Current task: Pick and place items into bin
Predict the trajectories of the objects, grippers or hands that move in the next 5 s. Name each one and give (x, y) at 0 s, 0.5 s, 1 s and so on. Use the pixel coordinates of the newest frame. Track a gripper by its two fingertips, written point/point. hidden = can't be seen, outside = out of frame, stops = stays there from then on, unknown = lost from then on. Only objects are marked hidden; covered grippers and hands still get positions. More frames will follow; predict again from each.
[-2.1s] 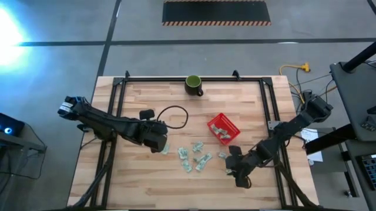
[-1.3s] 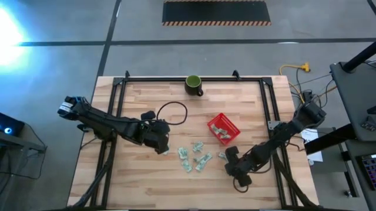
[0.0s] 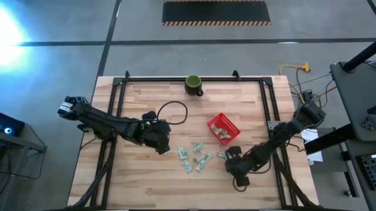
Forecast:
robot's left gripper: (167, 128)/(169, 132) (167, 127)/(169, 131) (168, 127)/(170, 132) (169, 128)/(171, 132) (171, 128)/(173, 132) (174, 135)/(176, 139) (182, 145)/(182, 150) (181, 150)/(180, 154) (181, 152)/(180, 156) stops
robot's right gripper: (230, 170)/(230, 169) (227, 168)/(227, 166) (227, 141)/(227, 139) (225, 129)/(225, 128) (224, 131)/(226, 126) (226, 134)/(227, 128) (231, 136)/(232, 131) (234, 146)/(234, 142) (235, 152)/(235, 150) stops

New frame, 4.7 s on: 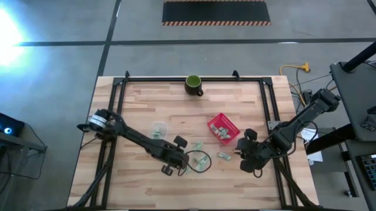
robot's left gripper: (182, 155)/(180, 159) (182, 155)/(180, 159) (183, 156)/(181, 160) (182, 157)/(182, 158) (183, 154)/(183, 154) (185, 144)/(185, 144) (182, 149)/(182, 150) (186, 150)/(184, 156) (188, 149)/(187, 156) (188, 151)/(188, 151) (189, 147)/(189, 147)

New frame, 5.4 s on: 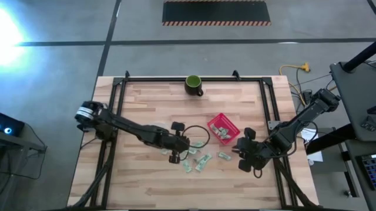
robot's left gripper: (187, 143)/(187, 143) (191, 147)/(189, 154) (193, 144)/(192, 153) (194, 148)/(192, 156) (193, 149)/(192, 153) (193, 151)/(193, 151) (190, 145)/(190, 145) (173, 136)/(173, 136) (161, 135)/(161, 135) (160, 132)/(161, 134) (164, 131)/(165, 135)
robot's right gripper: (232, 150)/(232, 148) (232, 150)/(232, 148) (231, 150)/(232, 148) (231, 150)/(232, 148) (231, 150)/(232, 148) (231, 150)/(232, 148) (231, 150)/(232, 148) (231, 150)/(232, 148) (231, 150)/(232, 148) (231, 150)/(232, 148) (229, 158)/(230, 155)

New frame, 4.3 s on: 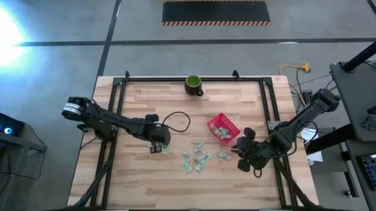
green candy packet: (224, 156) (224, 156) (224, 156) (224, 156) (224, 156) (224, 156) (224, 155) (224, 154) (223, 158) (222, 157) (222, 141)
robot's left gripper: (160, 134)/(160, 134) (162, 132)/(162, 136) (167, 129)/(168, 134) (169, 131)/(169, 136) (169, 133)/(169, 138) (169, 133)/(169, 138) (169, 133)/(170, 138) (169, 133)/(170, 138) (169, 133)/(170, 138) (169, 132)/(170, 137) (172, 132)/(173, 137)
robot's right gripper: (231, 150)/(232, 148) (231, 151)/(231, 149) (227, 162)/(228, 157) (225, 164)/(227, 157) (223, 162)/(226, 155) (225, 159)/(228, 152) (225, 158)/(228, 152) (226, 157)/(227, 154) (226, 160)/(226, 159) (222, 161)/(222, 160) (224, 139)/(224, 139)

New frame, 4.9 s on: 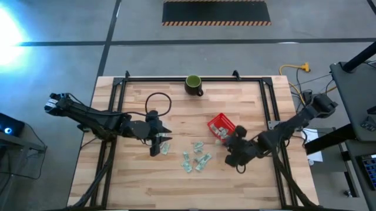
green candy packet: (222, 142) (223, 137) (224, 131) stops
robot's left gripper: (171, 132)/(172, 137) (176, 134)/(176, 139) (181, 140)/(181, 145) (181, 140)/(182, 145) (182, 150)/(181, 155) (184, 150)/(182, 154) (188, 153)/(185, 156) (188, 153)/(185, 156) (189, 154)/(187, 158) (187, 154)/(186, 156) (186, 153)/(186, 154)
robot's right gripper: (222, 145)/(222, 145) (226, 129)/(227, 129) (227, 128)/(227, 128) (226, 130)/(229, 126) (224, 139)/(226, 133) (225, 153)/(226, 147) (228, 160)/(229, 154) (228, 159)/(229, 154) stops

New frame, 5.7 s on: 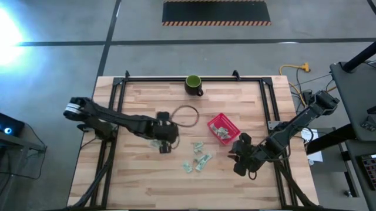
robot's left gripper: (174, 133)/(174, 133) (158, 129)/(158, 129) (156, 129)/(157, 131) (155, 130)/(157, 135) (155, 134)/(157, 138) (156, 136)/(158, 141) stops
robot's right gripper: (228, 156)/(229, 153) (227, 154)/(228, 151) (227, 153)/(228, 151) (217, 159)/(217, 156) (210, 162)/(209, 157) (208, 162)/(206, 154) (208, 161)/(205, 153) (207, 161)/(205, 153) (208, 158)/(208, 153) (208, 155)/(208, 154) (206, 156)/(206, 156)

